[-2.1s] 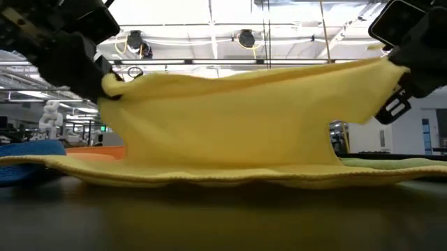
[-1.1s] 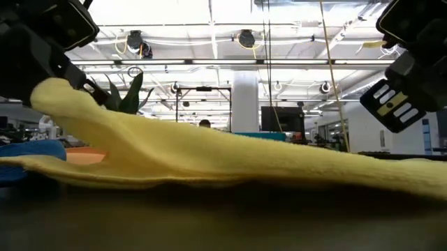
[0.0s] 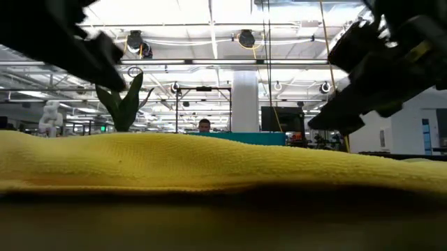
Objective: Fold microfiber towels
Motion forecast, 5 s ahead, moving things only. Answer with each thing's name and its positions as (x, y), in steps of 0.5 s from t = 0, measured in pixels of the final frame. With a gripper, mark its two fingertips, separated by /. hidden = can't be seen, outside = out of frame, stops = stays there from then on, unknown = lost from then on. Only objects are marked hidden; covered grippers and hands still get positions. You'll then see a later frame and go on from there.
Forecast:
yellow microfiber towel: (220, 165) (220, 165) (220, 165) (226, 161) (232, 157) (242, 149) (246, 148) (241, 145) (240, 145) (250, 132) (234, 124)
left gripper: (120, 89)/(126, 75) (189, 105)/(194, 92) (257, 121)/(262, 108) (272, 108)/(277, 93) (286, 95)/(290, 81) (295, 83)/(297, 76) (295, 78)/(296, 74) (293, 79)/(294, 74) (286, 91)/(286, 86) (275, 68)/(276, 63) (262, 54)/(262, 49)
right gripper: (309, 125)/(339, 130) (311, 139)/(334, 142) (314, 152)/(328, 153) (308, 129)/(317, 131) (301, 106)/(306, 109) (295, 84)/(299, 88) (291, 74)/(296, 79) (279, 66)/(284, 71) (282, 74)/(290, 79) (322, 108)/(337, 112) (331, 105)/(347, 123)

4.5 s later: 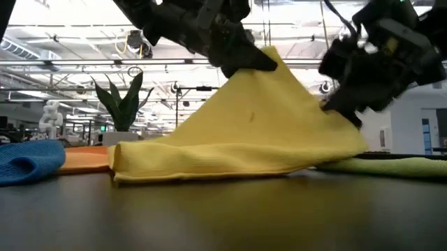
yellow microfiber towel: (250, 132) (234, 124) (233, 124) (232, 123) (220, 91) (225, 65) (278, 70) (267, 120) (237, 143) (235, 139) (230, 133)
left gripper: (275, 68)/(276, 63) (262, 54)/(262, 49) (261, 55)/(261, 50) (262, 53)/(262, 48) outside outside outside outside (203, 98)/(201, 95) (191, 95)/(190, 91) (167, 85)/(165, 80)
right gripper: (322, 108)/(337, 112) (331, 105)/(347, 123) (327, 115)/(339, 127) (328, 84)/(332, 89) outside outside outside outside (287, 93)/(292, 96) (295, 87)/(300, 90) (299, 95)/(304, 98)

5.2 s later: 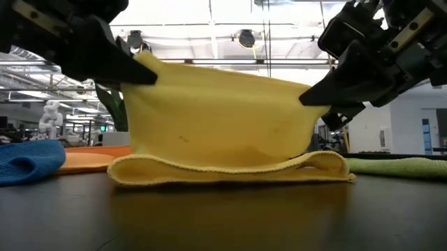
yellow microfiber towel: (228, 131) (232, 143) (227, 155) (229, 161) (230, 165) (230, 165) (229, 165) (237, 161) (246, 156) (236, 134) (231, 123)
left gripper: (156, 80)/(154, 75) (160, 122)/(159, 116) (140, 105)/(145, 80) (161, 119)/(161, 102) (164, 132)/(163, 121) (142, 144)/(146, 137) (120, 156)/(129, 153) (143, 151)/(147, 147) (166, 145)/(165, 142) (186, 115)/(185, 111) (201, 106)/(200, 96)
right gripper: (300, 99)/(305, 102) (307, 111)/(312, 114) (328, 121)/(321, 112) (292, 120)/(292, 106) (268, 124)/(274, 111) (263, 135)/(272, 130) (258, 146)/(270, 149) (262, 139)/(271, 142) (266, 132)/(271, 134) (260, 109)/(264, 110) (262, 104)/(262, 96)

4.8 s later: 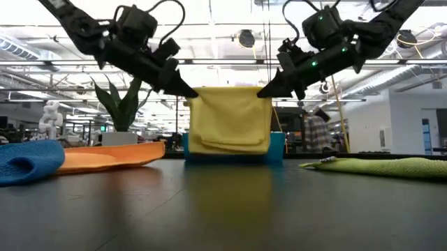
yellow microfiber towel: (230, 121) (233, 126) (232, 136) hidden hidden hidden hidden hidden hidden hidden hidden
left gripper: (198, 96)/(197, 93) (206, 120)/(204, 99) (204, 131)/(203, 108) (210, 100)/(211, 84) (219, 60)/(222, 52) (221, 53)/(224, 46) (221, 54)/(225, 46) (221, 55)/(225, 45) (231, 65)/(234, 55) (255, 87)/(259, 78) (272, 94)/(276, 85)
right gripper: (257, 95)/(261, 96) (270, 119)/(263, 94) (260, 130)/(260, 107) (261, 112)/(261, 96) (266, 87)/(265, 79) (271, 81)/(271, 73) (276, 81)/(278, 71) (282, 80)/(284, 69) (288, 68)/(292, 54) (294, 50)/(300, 34) (305, 56)/(312, 42)

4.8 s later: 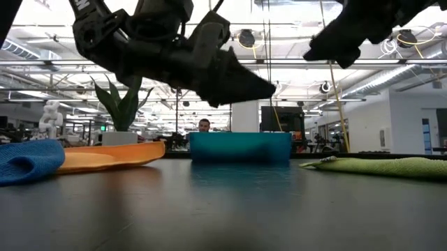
left gripper: (271, 96)/(275, 87) (273, 90)/(278, 81) (275, 87)/(279, 78) (273, 93)/(277, 85) (271, 101)/(275, 94) (272, 100)/(275, 92) (272, 98)/(275, 90) (277, 101)/(281, 92) (294, 130)/(304, 117) (311, 160)/(326, 143) (321, 172)/(338, 153)
right gripper: (304, 57)/(310, 44) (306, 53)/(314, 40) (309, 58)/(318, 47) (343, 86)/(342, 72) (413, 113)/(390, 92) (446, 122)/(422, 100) outside outside outside outside outside

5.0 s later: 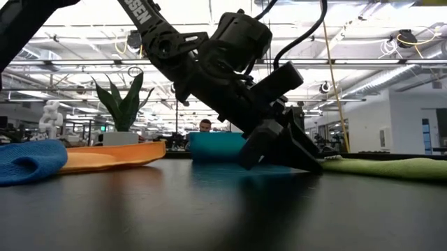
green microfiber towel: (391, 167) (391, 167) (391, 167) (391, 167) (382, 165) (375, 162) (374, 160) (365, 157) (324, 148) (283, 138) (268, 144)
left gripper: (321, 172)/(338, 153) (323, 171)/(336, 154) (323, 169)/(323, 164) (323, 169)/(323, 164) (300, 149)/(302, 145) (281, 138)/(284, 134) (276, 141)/(279, 137) (272, 144)/(275, 140) outside outside outside

